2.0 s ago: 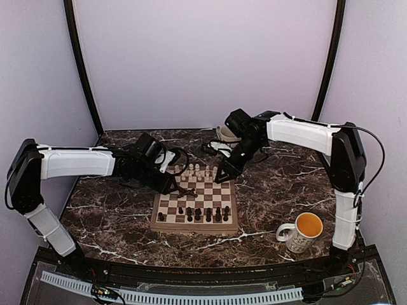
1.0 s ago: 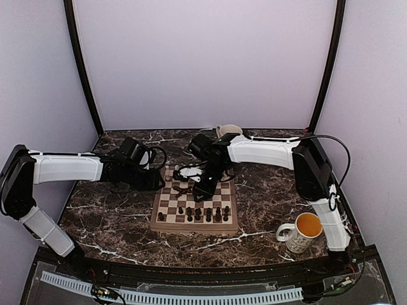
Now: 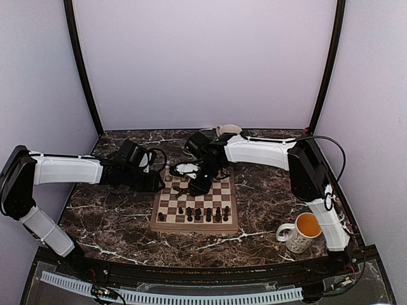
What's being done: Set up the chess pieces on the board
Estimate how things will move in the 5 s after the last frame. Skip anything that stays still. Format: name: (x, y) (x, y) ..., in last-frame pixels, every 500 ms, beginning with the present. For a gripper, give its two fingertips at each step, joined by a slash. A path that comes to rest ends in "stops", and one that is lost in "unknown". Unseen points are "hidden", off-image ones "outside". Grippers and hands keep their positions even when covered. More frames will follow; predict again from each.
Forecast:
dark pawn: (193, 194) (194, 189) (194, 187) (194, 187) (196, 185) (201, 179) (203, 172) (197, 169) (199, 161) stops
robot's left gripper: (156, 186)/(164, 186) (159, 184)/(166, 186) (175, 183)/(179, 192) (185, 184)/(187, 196) (191, 188)/(191, 197) (190, 189)/(190, 195) (192, 181)/(194, 186) (194, 166)/(197, 168) (196, 159)/(199, 161) stops
robot's right gripper: (192, 196)/(194, 192) (195, 192)/(196, 190) (194, 191)/(194, 190) (192, 193)/(193, 192) (192, 193)/(193, 192) (193, 193)/(193, 193) (203, 160)/(204, 158) (202, 151)/(204, 149) (195, 156)/(197, 154) (194, 159)/(195, 158) (193, 160)/(194, 159)

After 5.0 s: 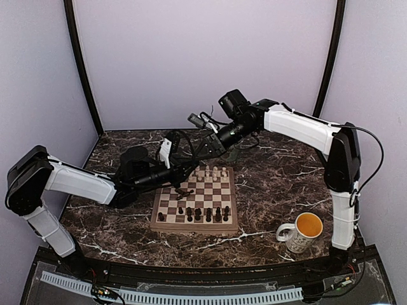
dark pawn: (197, 159) (196, 160) (190, 170) (176, 198) (173, 209) stops
robot's left gripper: (196, 161)/(198, 163) (192, 161)/(199, 166) (148, 154)/(160, 159) (130, 163)/(145, 165) (130, 163)/(144, 165) (131, 163)/(145, 165) (131, 163)/(146, 166) (142, 168)/(153, 170) (161, 183)/(167, 185) (163, 185)/(169, 187) (165, 189)/(171, 192)
robot's right gripper: (193, 160)/(194, 159) (191, 160)/(192, 159) (190, 167)/(191, 166) (174, 200)/(174, 198) (172, 208)/(173, 205) (171, 210)/(171, 207) (169, 210)/(171, 205) (197, 177)/(198, 170) (198, 191)/(198, 183) (193, 192)/(193, 184) (192, 196)/(192, 193)

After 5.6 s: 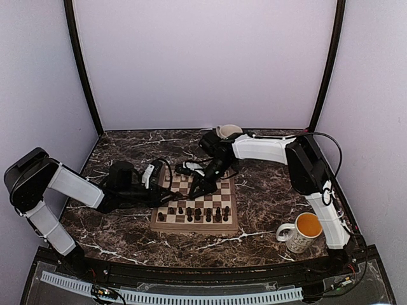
dark bishop: (181, 197) (180, 194) (180, 194) (180, 194) (180, 194) (179, 191) (180, 184) (177, 174) (177, 167) (177, 170) (176, 179)
dark pawn: (189, 196) (189, 193) (189, 193) (189, 193) (190, 193) (195, 196) (204, 204) (210, 207) stops
dark pawn: (179, 194) (182, 193) (182, 193) (182, 193) (184, 193) (182, 189) (183, 181) (184, 172) (186, 169) (191, 170) (197, 175)
robot's left gripper: (170, 192)/(175, 195) (174, 198)/(178, 200) (177, 194)/(180, 197) (178, 193)/(181, 195) (179, 193)/(181, 193) (178, 187)/(180, 187) (178, 185)/(180, 185) (181, 172)/(183, 171) (183, 161)/(184, 160) stops
robot's right gripper: (191, 197)/(191, 196) (191, 194)/(192, 192) (191, 193)/(191, 192) (191, 193)/(191, 192) (192, 193)/(192, 191) (198, 195)/(199, 193) (199, 189)/(200, 184) (197, 185)/(198, 180) (191, 177)/(192, 172) (187, 169)/(187, 166) (196, 178)/(197, 177)

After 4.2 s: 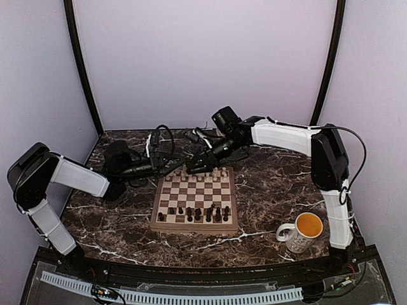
dark bishop: (178, 165) (177, 174) (175, 184) (174, 194) (175, 202) (177, 205) (175, 211) (172, 216) stops
dark pawn: (188, 168) (194, 172) (200, 177) (206, 182) stops
robot's left gripper: (184, 161)/(184, 160) (184, 163)/(185, 162) (177, 153)/(179, 153) (168, 191)/(170, 192) (169, 200)/(172, 201) (175, 202)/(177, 204) (173, 210)/(175, 213) (170, 214)/(172, 217) (168, 214)/(170, 218) (166, 214)/(169, 220) (166, 199)/(169, 207)
robot's right gripper: (188, 172)/(189, 168) (188, 170)/(188, 169) (204, 184)/(204, 182) (207, 184)/(207, 182) stops

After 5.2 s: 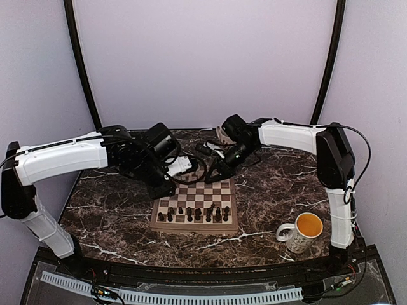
dark bishop: (170, 217) (170, 217) (170, 217) (170, 217) (170, 217) (173, 217) (177, 217) stops
robot's left gripper: (169, 185)/(173, 195) (190, 169)/(196, 183) (174, 189)/(180, 196) (165, 207)/(170, 214) (168, 210)/(171, 215) (172, 213)/(173, 216) (177, 211)/(179, 214) (179, 211)/(181, 215) (177, 192)/(181, 201) (189, 169)/(196, 171) (196, 180)/(202, 178)
robot's right gripper: (207, 182)/(207, 180) (204, 184)/(204, 183) (205, 187)/(205, 185) (205, 188)/(205, 187) stops

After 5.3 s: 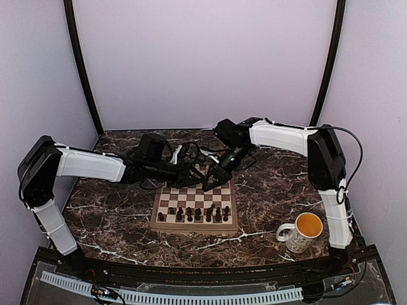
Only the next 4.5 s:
dark pawn: (205, 188) (206, 196) (207, 206) (207, 207) (206, 207) (206, 207) (206, 205) (205, 200) (197, 192) (177, 198)
robot's left gripper: (199, 182)/(204, 179) (202, 182)/(205, 180) (200, 183)/(204, 180) (191, 185)/(196, 183) (177, 178)/(183, 176) (176, 181)/(181, 179) (175, 181)/(180, 179) (174, 183)/(179, 181) (159, 172)/(165, 170) (128, 163)/(134, 160)
robot's right gripper: (204, 190)/(204, 188) (205, 190)/(206, 188) (205, 190)/(205, 187) (205, 189)/(206, 185) (203, 205)/(203, 200) (205, 206)/(205, 201) (205, 203)/(205, 200) (205, 197)/(206, 195) (200, 187)/(201, 184) (171, 192)/(171, 189)

